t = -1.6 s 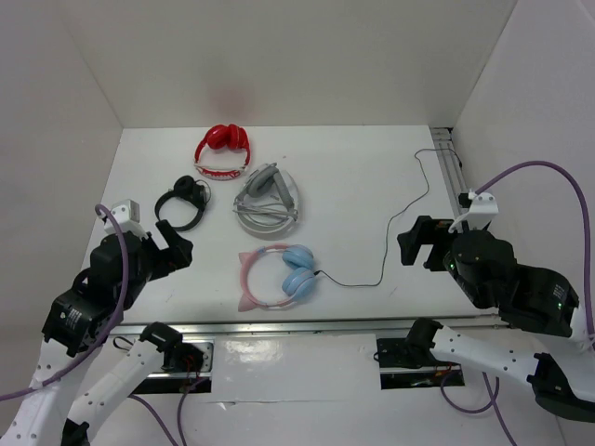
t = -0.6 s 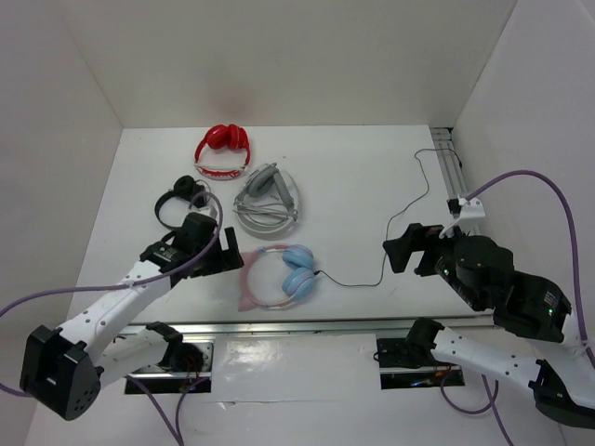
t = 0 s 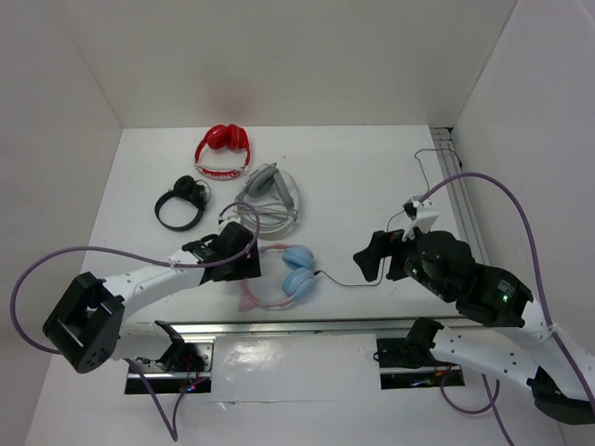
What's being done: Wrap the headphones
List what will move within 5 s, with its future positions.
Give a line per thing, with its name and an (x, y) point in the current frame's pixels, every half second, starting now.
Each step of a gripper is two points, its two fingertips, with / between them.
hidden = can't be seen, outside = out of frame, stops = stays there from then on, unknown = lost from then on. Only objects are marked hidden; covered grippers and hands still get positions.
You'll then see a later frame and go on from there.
pink and blue cat-ear headphones: (278, 277) (280, 276) (281, 275) (268, 259) (236, 212) (213, 196) (213, 196) (254, 219) (297, 262) (306, 278) (293, 265)
robot's left gripper: (231, 274)/(257, 272) (234, 279)/(250, 277) (244, 284)/(247, 284) (221, 256)/(225, 256) (180, 210)/(184, 210) (160, 198)/(164, 197) (152, 196)/(156, 196) (208, 203)/(212, 204) (269, 231)/(271, 233) (283, 246)/(285, 249) (263, 233)/(265, 237)
robot's right gripper: (355, 255)/(386, 247) (354, 254)/(385, 246) (355, 253)/(386, 245) (337, 260)/(358, 238) (302, 247)/(318, 224) (303, 228)/(307, 225) (329, 216)/(329, 216) (345, 211)/(345, 211) (332, 232)/(332, 232) (338, 230)/(338, 230) (345, 222)/(345, 222)

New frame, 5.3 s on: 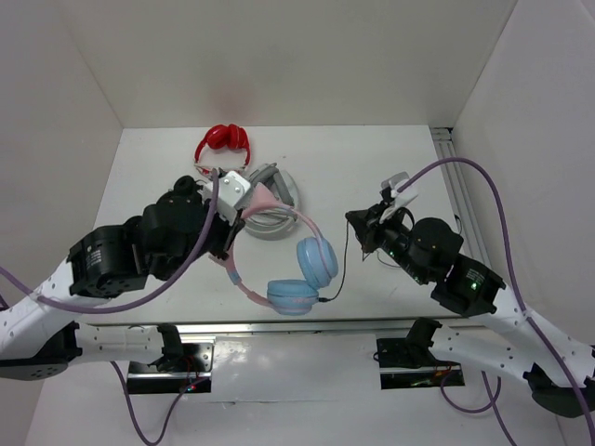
pink and blue cat-ear headphones: (281, 255) (227, 198) (240, 176) (221, 167) (222, 173) (247, 180) (300, 251) (313, 300) (309, 305) (301, 292) (311, 266)
robot's left gripper: (239, 217)/(242, 220) (167, 190)/(171, 190) (181, 173)/(185, 173) (156, 167)/(160, 167) (171, 174)/(176, 173) (199, 165)/(203, 165) (274, 209)/(276, 211) (300, 254)/(301, 257) (298, 260)/(299, 264) (282, 244)/(284, 248) (275, 222)/(277, 225)
robot's right gripper: (348, 212)/(348, 212) (316, 248)/(316, 248) (300, 260)/(304, 254) (310, 264)/(318, 256) (337, 244)/(337, 244) (335, 229)/(335, 229) (330, 237)/(330, 237) (357, 214)/(357, 214) (362, 214)/(362, 214) (353, 216)/(353, 216) (317, 240)/(317, 240)

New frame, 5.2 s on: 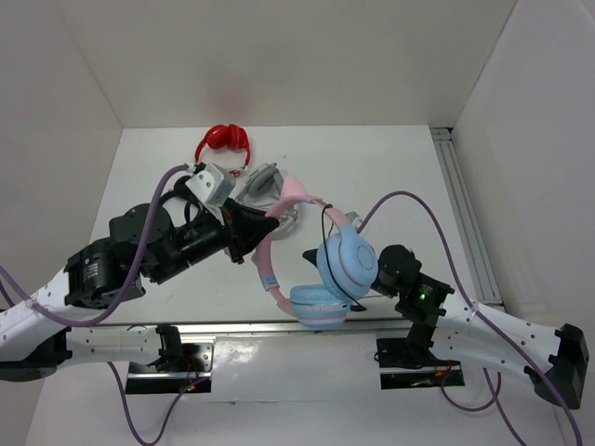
pink and blue cat-ear headphones: (315, 256) (301, 206) (286, 168) (272, 146) (266, 157) (270, 194) (276, 242) (273, 284) (267, 315) (261, 300) (270, 271)
robot's left gripper: (274, 215)/(277, 218) (250, 190)/(253, 191) (224, 156)/(229, 156) (215, 145)/(220, 144) (200, 145)/(204, 144) (219, 194)/(222, 194) (235, 233)/(238, 234) (243, 255)/(246, 258) (245, 278)/(247, 281) (237, 256)/(239, 259) (244, 232)/(246, 235)
robot's right gripper: (303, 253)/(303, 253) (290, 274)/(292, 269) (292, 293)/(293, 286) (283, 337)/(282, 329) (274, 341)/(274, 341) (264, 317)/(264, 317) (288, 285)/(288, 285) (307, 267)/(307, 267) (331, 240)/(331, 240) (336, 233)/(336, 233) (304, 249)/(306, 247)

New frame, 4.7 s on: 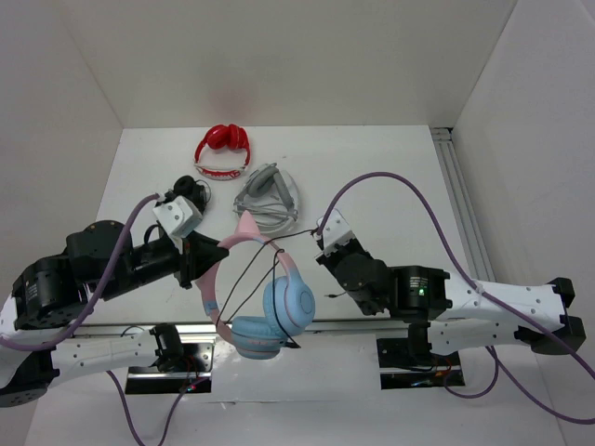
pink and blue cat-ear headphones: (256, 289) (278, 261) (275, 239) (272, 224) (278, 222) (283, 220) (283, 220) (277, 219) (273, 215) stops
robot's left gripper: (228, 246)/(230, 249) (241, 227)/(244, 229) (229, 211)/(232, 213) (221, 204)/(224, 205) (228, 203)/(231, 204) (234, 200)/(238, 201) (233, 200)/(236, 201) (228, 199)/(231, 200) (224, 197)/(227, 198) stops
robot's right gripper: (328, 235)/(328, 235) (297, 255)/(301, 250) (290, 259)/(298, 248) (289, 247)/(297, 235) (280, 255)/(288, 237) (278, 255)/(284, 242) (276, 256)/(282, 245) (277, 254)/(281, 247) (270, 261)/(276, 249) stops

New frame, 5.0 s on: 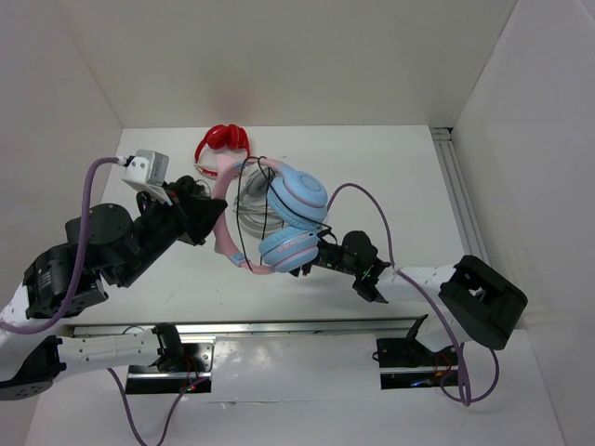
pink and blue cat-ear headphones: (271, 215) (271, 215) (265, 209) (261, 188) (261, 190) (278, 232) (277, 281) (278, 309) (281, 316) stops
robot's left gripper: (221, 199)/(224, 200) (221, 200)/(225, 201) (215, 196)/(218, 197) (201, 187)/(205, 186) (206, 191)/(210, 190) (239, 217)/(242, 218) (250, 256)/(253, 259) (263, 276)/(265, 279) stops
robot's right gripper: (268, 258)/(272, 250) (271, 250)/(271, 249) (267, 256)/(268, 256) (273, 288)/(273, 287) (266, 297)/(267, 296) (273, 291)/(274, 289) (290, 302)/(290, 301) (300, 291)/(301, 290) (308, 291)/(309, 289) (315, 289)/(315, 287) (317, 286)/(318, 283)

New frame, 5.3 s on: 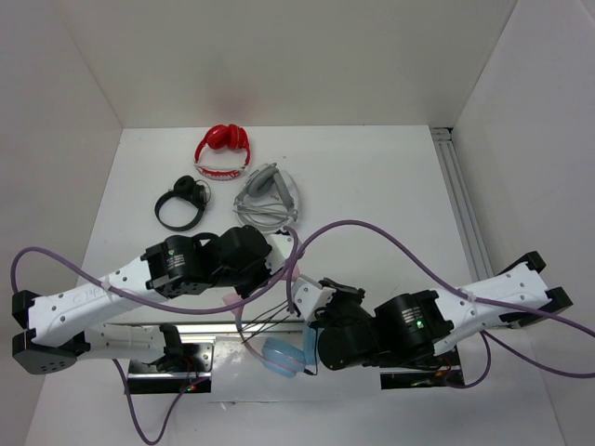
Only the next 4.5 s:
pink and blue cat-ear headphones: (277, 319) (278, 314) (281, 306) (270, 288) (251, 263) (238, 275) (226, 268) (220, 266) stops
robot's left gripper: (264, 279)/(266, 282) (261, 277)/(263, 280) (258, 268)/(260, 271) (243, 252)/(246, 254) (206, 254)/(209, 254) (196, 278)/(199, 277) (188, 279)/(191, 277) (184, 285)/(192, 279) (173, 275)/(198, 253) (147, 240)/(181, 232)
robot's right gripper: (320, 286)/(324, 278) (323, 287)/(336, 268) (322, 273)/(356, 247) (336, 255)/(376, 234) (341, 249)/(381, 230) (334, 256)/(373, 235) (328, 258)/(367, 235) (324, 262)/(362, 238) (321, 265)/(358, 241) (349, 255)/(382, 237)

